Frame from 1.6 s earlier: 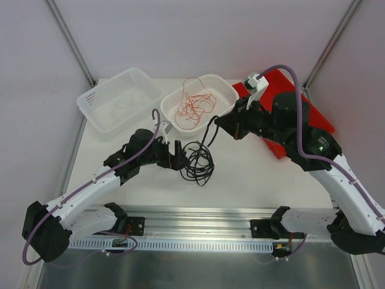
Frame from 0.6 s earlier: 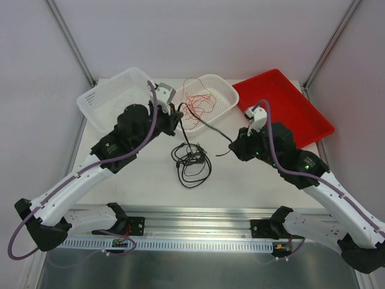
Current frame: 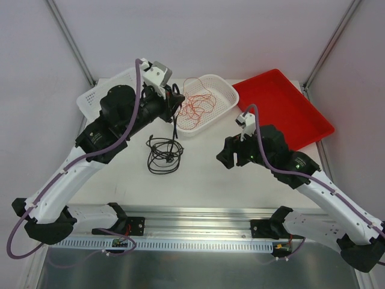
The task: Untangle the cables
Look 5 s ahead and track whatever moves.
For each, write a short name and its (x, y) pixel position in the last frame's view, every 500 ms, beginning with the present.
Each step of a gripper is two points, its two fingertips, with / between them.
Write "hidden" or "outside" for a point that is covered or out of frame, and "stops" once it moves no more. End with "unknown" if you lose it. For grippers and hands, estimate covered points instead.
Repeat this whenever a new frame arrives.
flat black cable: (174, 125) (187, 128) (198, 133) (199, 142) (200, 143) (202, 144) (233, 139) (261, 115) (277, 93) (284, 94) (287, 108)
thick black cable: (165, 154) (163, 160) (162, 164) stops
thin black cable: (164, 155) (159, 163) (156, 168) stops
coiled black USB cable: (164, 157) (164, 163) (163, 167) stops
robot's left gripper: (184, 96)/(184, 96) (196, 106)/(197, 107) (200, 107)/(200, 107) (207, 127)/(207, 127) (209, 129)/(210, 129) (209, 129)/(210, 129) (185, 127)/(205, 130) (150, 133)/(170, 134) (139, 145)/(160, 147) (134, 144)/(156, 146) (134, 144)/(155, 146)
robot's right gripper: (218, 156)/(231, 149) (189, 159)/(200, 151) (183, 159)/(195, 151) (198, 161)/(212, 151) (197, 151)/(207, 144) (204, 148)/(204, 148) (234, 136)/(234, 136) (277, 94)/(278, 94) (298, 64)/(298, 64) (303, 71)/(303, 71) (292, 118)/(301, 121)

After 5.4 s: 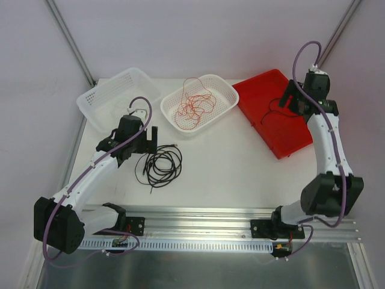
robot's left gripper: (134, 144)/(155, 146) (155, 95)/(173, 92) (173, 97)/(183, 95) (180, 104)/(182, 104) (186, 113)/(187, 113) (187, 120)/(190, 120) (177, 110)/(193, 108) (154, 132)/(173, 130) (148, 159)/(163, 151) (158, 158)/(165, 152) (166, 158)/(171, 155)
robot's right gripper: (284, 104)/(304, 111) (269, 126)/(289, 131) (255, 141)/(274, 143) (255, 146)/(274, 148) (255, 147)/(274, 149) (256, 150)/(275, 152) (257, 153)/(276, 155) (248, 160)/(266, 158) (233, 172)/(250, 168) (219, 179)/(235, 173) (217, 178)/(234, 171)

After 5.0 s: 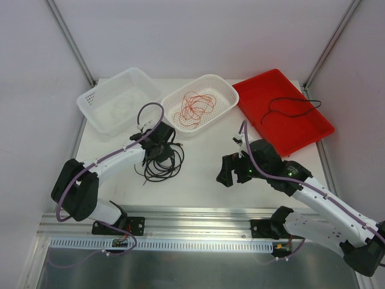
thick black cable: (164, 160) (167, 154) (177, 137) (186, 128) (190, 140) (194, 148) (197, 145) (200, 151) (219, 144) (257, 124) (289, 117)
thin black cable: (157, 164) (160, 163) (171, 158) (177, 161) (180, 166) (184, 172) (191, 175) (192, 178) stops
coiled black USB cable: (163, 164) (165, 162) (172, 157) (174, 159) (174, 166) (174, 172) (179, 173) (182, 176) (184, 179) stops
robot's left gripper: (166, 157)/(171, 155) (169, 158)/(171, 158) (183, 134)/(184, 134) (184, 112)/(185, 112) (200, 133)/(201, 133) (206, 130)/(207, 130) (211, 127)/(212, 126) (195, 132)/(213, 129) (175, 149)/(193, 152) (159, 153)/(178, 149) (138, 146)/(159, 144)
robot's right gripper: (217, 179)/(234, 171) (219, 179)/(236, 172) (220, 177)/(238, 170) (226, 171)/(244, 165) (217, 171)/(233, 164) (200, 157)/(214, 150) (194, 156)/(204, 150) (204, 157)/(205, 157) (216, 148)/(216, 148) (247, 124)/(247, 124) (282, 103)/(283, 103)

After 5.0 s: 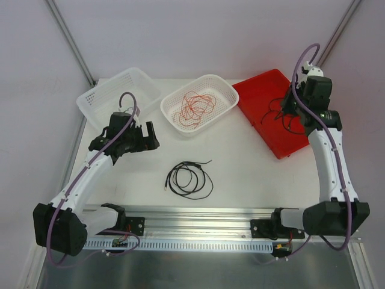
flat black cable: (291, 108) (291, 108) (291, 108) (291, 108) (291, 108) (291, 108) (290, 108) (288, 109) (286, 114) (283, 118) (284, 118)
thick black cable: (289, 117) (283, 108) (274, 107) (275, 108) (276, 108) (276, 108) (276, 108) (276, 109) stops
robot's left gripper: (138, 146)/(159, 144) (137, 151)/(157, 149) (136, 151)/(157, 149) (136, 150)/(156, 147) (132, 150)/(152, 146) (132, 151)/(152, 148) (132, 152)/(151, 149) (132, 153)/(152, 149) (133, 152)/(153, 149) (134, 151)/(154, 147) (136, 150)/(155, 147)
robot's right gripper: (282, 103)/(283, 103) (274, 95)/(275, 95) (277, 111)/(287, 118) (309, 97)/(319, 105) (313, 105)/(320, 113) (316, 102)/(321, 107) (316, 101)/(320, 106) (318, 104)/(318, 104) (313, 117)/(313, 117) (294, 129)/(297, 133) (285, 117)/(297, 127)

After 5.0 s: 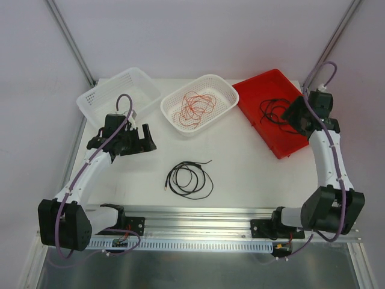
thin black cable: (192, 179) (192, 179) (191, 179) (188, 179) (195, 158) (209, 131) (213, 114) (265, 86) (289, 82) (285, 98) (283, 120)
coiled black USB cable: (185, 179) (185, 179) (184, 179) (182, 179) (189, 169) (200, 155) (203, 152) stops
robot's left gripper: (136, 150)/(156, 147) (141, 152)/(159, 149) (142, 154)/(160, 150) stops
robot's right gripper: (281, 117)/(293, 126) (217, 160)/(229, 159) (205, 180)/(214, 177) (205, 178)/(206, 178) (211, 162)/(211, 162) (225, 103)/(225, 103) (251, 79)/(251, 79) (296, 59)/(296, 59) (335, 45)/(335, 45) (314, 73)/(314, 73) (312, 119)/(312, 119)

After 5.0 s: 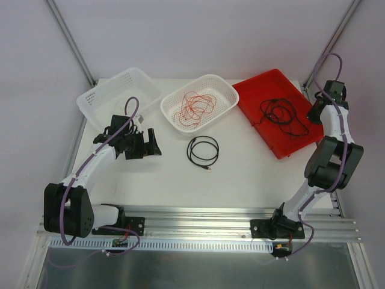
robot's right gripper: (312, 121)/(312, 121) (298, 117)/(312, 125) (267, 109)/(280, 113) (254, 118)/(263, 121) (256, 123)/(264, 125) (264, 125)/(264, 125) (285, 127)/(285, 127) (280, 132)/(280, 132) (274, 122)/(286, 126) (296, 122)/(308, 128) (288, 131)/(292, 133)

